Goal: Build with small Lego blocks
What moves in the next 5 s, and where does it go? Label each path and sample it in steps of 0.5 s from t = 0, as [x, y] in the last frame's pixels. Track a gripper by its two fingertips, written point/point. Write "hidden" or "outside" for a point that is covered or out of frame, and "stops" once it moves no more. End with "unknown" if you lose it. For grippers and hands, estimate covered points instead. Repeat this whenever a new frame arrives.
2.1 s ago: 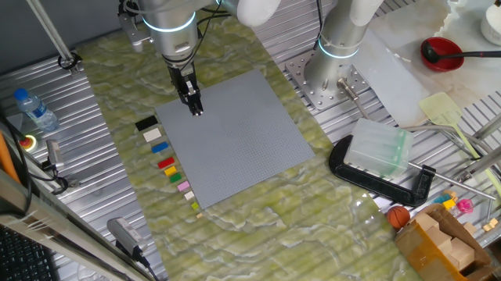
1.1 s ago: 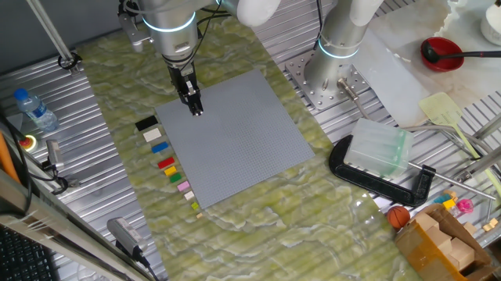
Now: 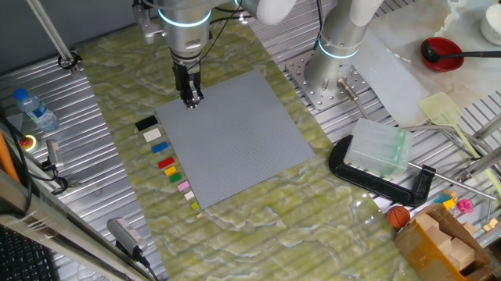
gripper: [191, 110]/[187, 101] [189, 106]/[189, 106] [189, 106]/[189, 106] [189, 106]/[189, 106] [187, 107]/[187, 107] [187, 109]/[187, 109] [187, 109]/[187, 109] [187, 109]/[187, 109] [187, 109]/[187, 109] [187, 110]/[187, 110] [187, 114]/[187, 114]

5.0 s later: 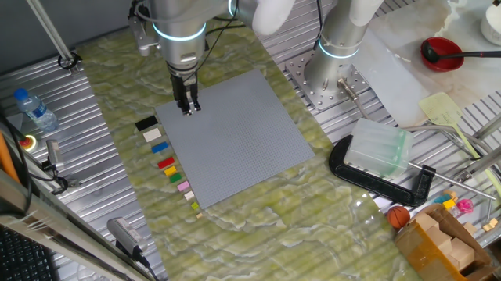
gripper: [187, 114]/[187, 114] [182, 122]/[182, 122] [180, 139]/[180, 139] [188, 159]/[188, 159] [187, 163]/[187, 163] [181, 175]/[181, 175] [176, 177]/[176, 177] [173, 174]/[173, 174] stops

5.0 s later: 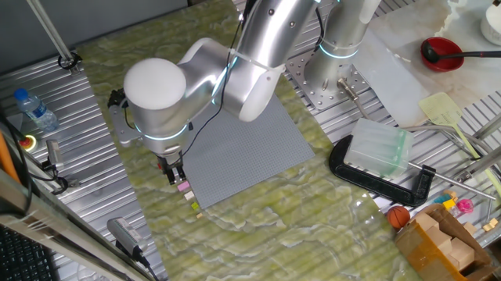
gripper: [173, 174]/[173, 174] [170, 173]/[170, 173] [179, 177]/[179, 177] [180, 181]/[178, 178] [180, 183]/[178, 177] [179, 181]/[179, 180] [173, 177]/[172, 176] [175, 180]/[173, 174] [174, 179]/[172, 173] stops

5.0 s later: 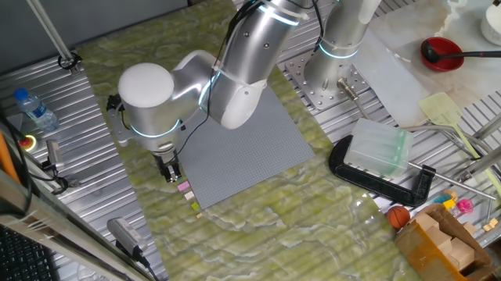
gripper: [172, 178]/[169, 172] [171, 176]/[168, 170] [169, 175]/[166, 169] [161, 164]/[158, 159] [161, 145]/[158, 140] [158, 125]/[154, 121] [154, 120]/[151, 115] [148, 121]/[145, 116] stops

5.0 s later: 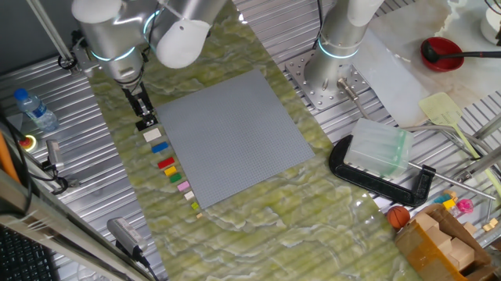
black ladle: [456, 53] [456, 53] [456, 53] [456, 53] [456, 53] [456, 53] [456, 53] [457, 53] [457, 52] [460, 49] [467, 44]

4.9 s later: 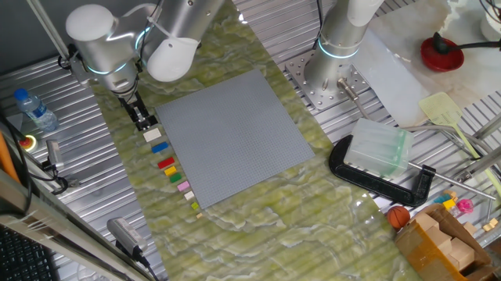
black ladle: [466, 44] [473, 41] [476, 39] [477, 37] [481, 35] [486, 32] [486, 30] [490, 27] [496, 25] stops

